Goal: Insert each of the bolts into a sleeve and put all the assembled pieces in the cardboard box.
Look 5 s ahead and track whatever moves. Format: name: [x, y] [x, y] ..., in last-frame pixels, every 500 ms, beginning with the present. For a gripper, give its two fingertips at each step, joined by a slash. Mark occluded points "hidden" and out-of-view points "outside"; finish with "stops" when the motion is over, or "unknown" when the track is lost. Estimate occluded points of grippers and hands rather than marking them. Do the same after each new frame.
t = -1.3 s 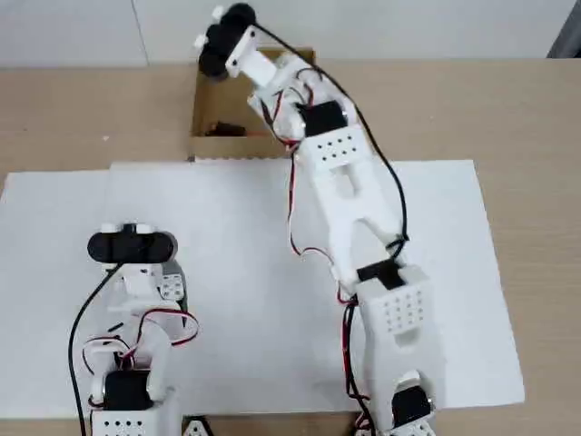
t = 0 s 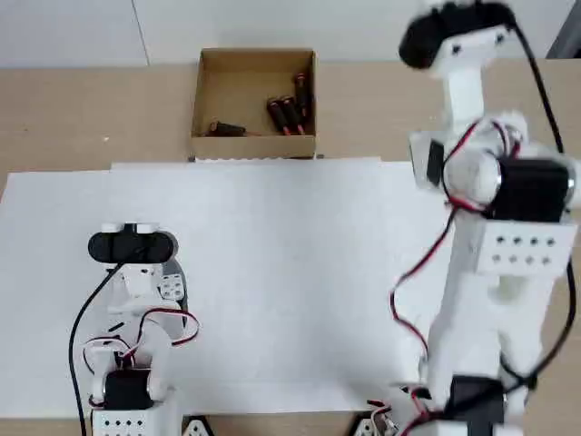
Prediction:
right gripper: [457, 156]/[432, 158] [433, 207]/[413, 209] [412, 249]/[397, 250] [404, 248]/[392, 250] [401, 244]/[390, 245] stops

